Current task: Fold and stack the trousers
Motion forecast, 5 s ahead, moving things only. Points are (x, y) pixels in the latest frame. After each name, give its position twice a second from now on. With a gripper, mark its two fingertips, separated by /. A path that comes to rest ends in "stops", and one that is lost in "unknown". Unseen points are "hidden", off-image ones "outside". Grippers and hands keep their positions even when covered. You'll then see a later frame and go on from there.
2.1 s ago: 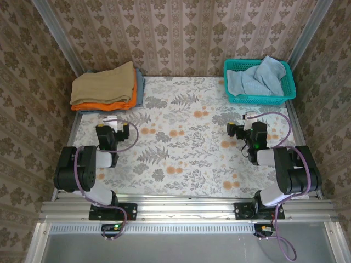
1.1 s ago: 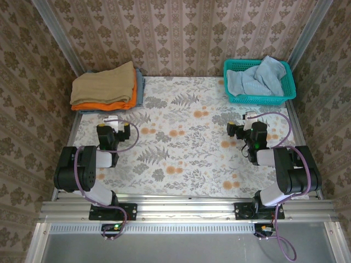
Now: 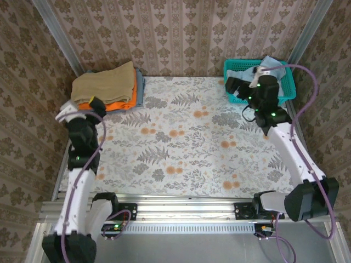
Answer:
light blue trousers: (257, 80) (257, 80) (257, 80) (257, 80) (255, 81) (245, 84) (226, 86) (214, 104) (205, 125) (197, 142) (194, 141)
teal plastic basket: (259, 82) (259, 82) (259, 82) (259, 82) (257, 84) (251, 90) (242, 97) (235, 100) (227, 102) (220, 103) (220, 98)
robot's left gripper: (76, 112)/(93, 99) (110, 143)/(117, 131) (126, 147)/(134, 138) (133, 148)/(141, 139) (136, 146)/(144, 138) (142, 144)/(152, 138) (150, 141)/(161, 137) (137, 137)/(150, 132) (152, 133)/(170, 133) (188, 122)/(202, 131) (188, 126)/(188, 126)
robot's right gripper: (231, 80)/(251, 84) (233, 87)/(246, 93) (230, 82)/(240, 85) (230, 85)/(236, 87) (232, 89)/(233, 89) (237, 75)/(237, 75) (210, 56)/(211, 56) (172, 101)/(183, 95) (243, 103)/(259, 109) (252, 115)/(263, 123) (252, 114)/(253, 115)

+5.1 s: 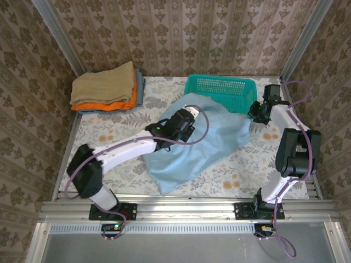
light blue trousers: (193, 140) (183, 138) (172, 136) (167, 135) (166, 135) (165, 135) (153, 136) (140, 138) stops
teal plastic basket: (220, 98) (231, 94) (241, 91) (246, 90) (246, 90) (245, 89) (245, 87) (245, 84) stops
robot's left gripper: (185, 123)/(186, 123) (153, 138)/(153, 138) (122, 133)/(137, 133) (175, 126)/(194, 136) (186, 136)/(189, 138) (164, 121)/(164, 121) (94, 120)/(94, 120) (78, 129)/(79, 129) (83, 129)/(84, 129) (90, 130)/(90, 129) (95, 132)/(96, 132)
robot's right gripper: (252, 114)/(254, 115) (265, 110)/(267, 112) (268, 107)/(271, 110) (267, 100)/(275, 108) (239, 111)/(249, 117) (236, 105)/(245, 113) (257, 95)/(265, 103) (224, 98)/(236, 108) (214, 104)/(217, 106) (213, 90)/(213, 91) (199, 79)/(200, 79)

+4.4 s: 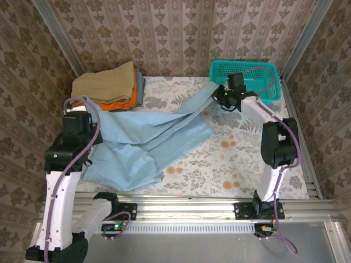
light blue trousers: (140, 138) (142, 139) (140, 140) (138, 140) (140, 140) (148, 141) (165, 141) (162, 144) stops
robot's left gripper: (88, 129)/(88, 129) (96, 131)/(96, 131) (82, 134)/(82, 134) (75, 136)/(75, 135) (79, 134)/(80, 134) (87, 125)/(88, 125) (83, 130)/(84, 129) (85, 130)/(104, 118) (145, 136)/(163, 133) (133, 147)/(150, 142) (117, 168)/(133, 156)
robot's right gripper: (213, 96)/(214, 96) (204, 79)/(204, 79) (177, 84)/(181, 84) (190, 113)/(205, 111) (200, 131)/(211, 130) (237, 137)/(237, 137) (283, 141)/(285, 145) (239, 122)/(248, 128) (215, 141)/(216, 142) (219, 125)/(221, 126) (205, 92)/(207, 93)

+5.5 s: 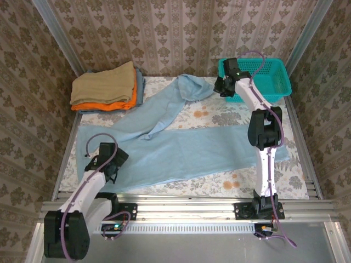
teal plastic basket: (254, 80) (263, 82) stops
robot's left gripper: (109, 171)/(121, 156) (96, 170)/(105, 153) (105, 157)/(116, 142) (107, 156)/(118, 141) (107, 155)/(118, 141) (106, 152)/(118, 139) (106, 147)/(117, 133) (120, 159)/(132, 145) (111, 161)/(119, 144) (103, 157)/(108, 139) (101, 159)/(106, 141)
robot's right gripper: (218, 90)/(221, 91) (226, 91)/(233, 94) (179, 98)/(191, 99) (180, 98)/(192, 100) (190, 105)/(191, 105) (235, 120)/(235, 120) (257, 124)/(259, 125) (220, 126)/(227, 128) (221, 133)/(230, 136) (246, 133)/(257, 141) (243, 129)/(247, 132)

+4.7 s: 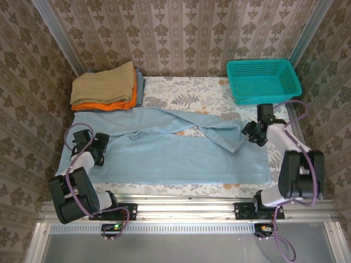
light blue trousers: (161, 148) (162, 145) (165, 144) (169, 147) (169, 149) (169, 149) (170, 150) (170, 151) (170, 151) (174, 151) (177, 151)
robot's left gripper: (101, 157)/(106, 139) (102, 159)/(107, 142) (101, 159)/(107, 142) (103, 156)/(109, 140) (112, 151)/(123, 137) (136, 152)/(150, 143) (134, 165)/(147, 155) (130, 168)/(145, 157) (121, 146)/(134, 134) (120, 157)/(132, 145) (126, 165)/(138, 152)
robot's right gripper: (247, 132)/(256, 139) (243, 128)/(244, 128) (258, 95)/(258, 95) (269, 108)/(270, 109) (245, 108)/(252, 112) (227, 131)/(228, 132) (232, 124)/(232, 125) (233, 120)/(234, 120) (206, 136)/(207, 136) (214, 155)/(214, 155) (230, 150)/(231, 150)

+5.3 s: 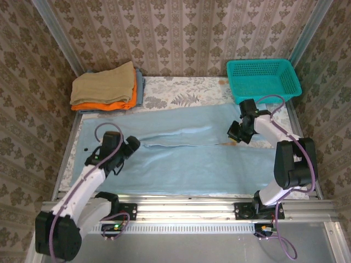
light blue trousers: (177, 151) (177, 151) (177, 150) (177, 149) (177, 149) (177, 146) stops
robot's left gripper: (123, 155)/(136, 143) (127, 126)/(139, 115) (128, 127)/(137, 115) (126, 126)/(136, 114) (136, 137)/(149, 128) (135, 150)/(149, 140) (96, 164)/(106, 145) (83, 189)/(87, 173) (79, 194)/(82, 179) (79, 187)/(80, 178) (79, 175)/(79, 174)
robot's right gripper: (231, 138)/(232, 139) (227, 129)/(227, 129) (228, 123)/(228, 124) (227, 120)/(228, 120) (237, 147)/(238, 147) (241, 153)/(241, 153) (235, 137)/(235, 138) (225, 137)/(225, 138) (224, 138)/(225, 139) (225, 138)/(225, 138) (229, 145)/(236, 150)

